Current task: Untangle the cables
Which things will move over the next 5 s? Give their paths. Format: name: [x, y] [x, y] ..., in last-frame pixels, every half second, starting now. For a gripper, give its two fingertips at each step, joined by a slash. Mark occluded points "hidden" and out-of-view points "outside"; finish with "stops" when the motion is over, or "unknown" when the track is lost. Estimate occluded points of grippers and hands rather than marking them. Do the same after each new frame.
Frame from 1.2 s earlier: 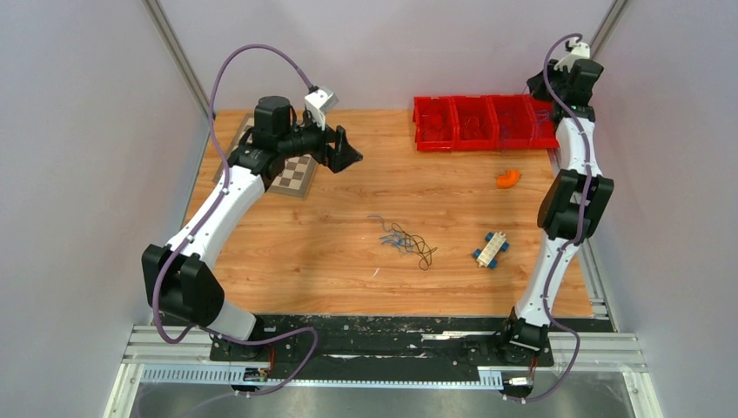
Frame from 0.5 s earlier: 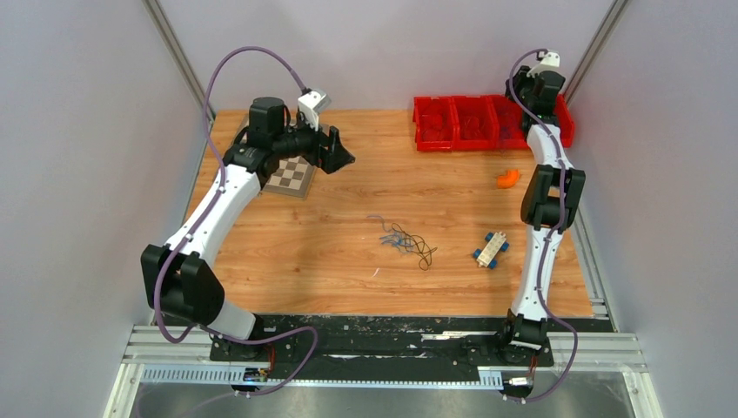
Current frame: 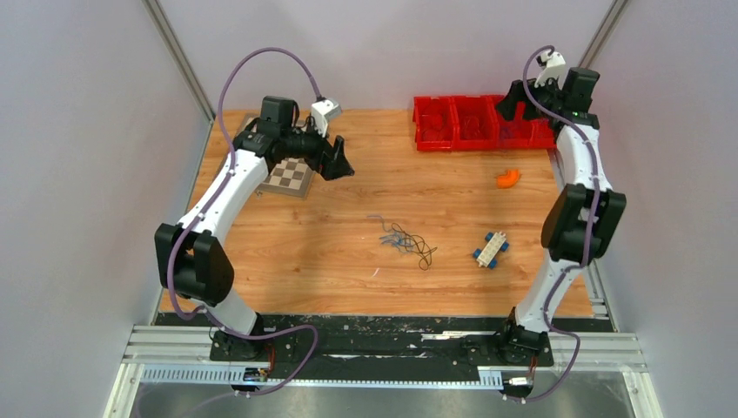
thin blue-purple cable: [395, 237] [395, 237] [395, 237] hidden [400, 233] [339, 219] stops
thin dark brown cable: [414, 245] [414, 245] [418, 248] [421, 251] [418, 242] [434, 230] [436, 229] [438, 231] [440, 216] [457, 97] [441, 117]
robot's left gripper: [337, 154]/[353, 171] [362, 211]/[369, 235] [382, 228]/[382, 253] [390, 235]/[389, 250] [370, 235]/[370, 235] [317, 208]/[317, 208] [315, 215]/[315, 215] [321, 209]/[321, 209] stops
robot's right gripper: [494, 107]/[520, 101] [418, 234]/[427, 217] [416, 250]/[425, 240] [422, 248]/[426, 245] [432, 246]/[433, 246] [450, 240]/[451, 239] [443, 197]/[444, 196] [426, 231]/[440, 216] [437, 228]/[437, 227] [456, 102]/[457, 102] [443, 107]/[444, 107]

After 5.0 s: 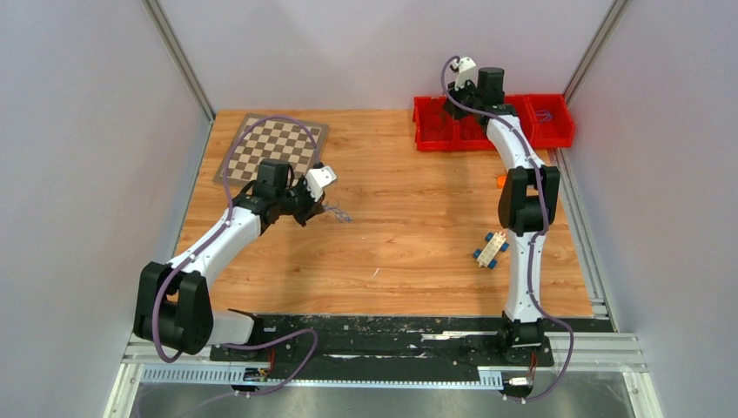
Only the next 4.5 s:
thin blue-purple cable: [339, 214] [342, 214] [366, 193] [385, 180] [427, 147] [510, 117] [548, 118] [550, 128] stops
robot's left gripper: [324, 210]/[324, 210] [328, 210]/[328, 210] [350, 194]/[350, 194] [369, 185]/[369, 185] [353, 171]/[365, 180] [343, 171]/[361, 182] [336, 172]/[356, 183] [328, 171]/[348, 181] [293, 136]/[317, 149] [266, 187]/[294, 194]
robot's right gripper: [443, 107]/[444, 107] [425, 117]/[448, 105] [405, 154]/[419, 136] [383, 185]/[384, 182] [424, 153]/[425, 152] [554, 101]/[555, 101] [564, 101]/[565, 102] [541, 99]/[567, 101] [518, 102]/[548, 92] [466, 203]/[492, 192]

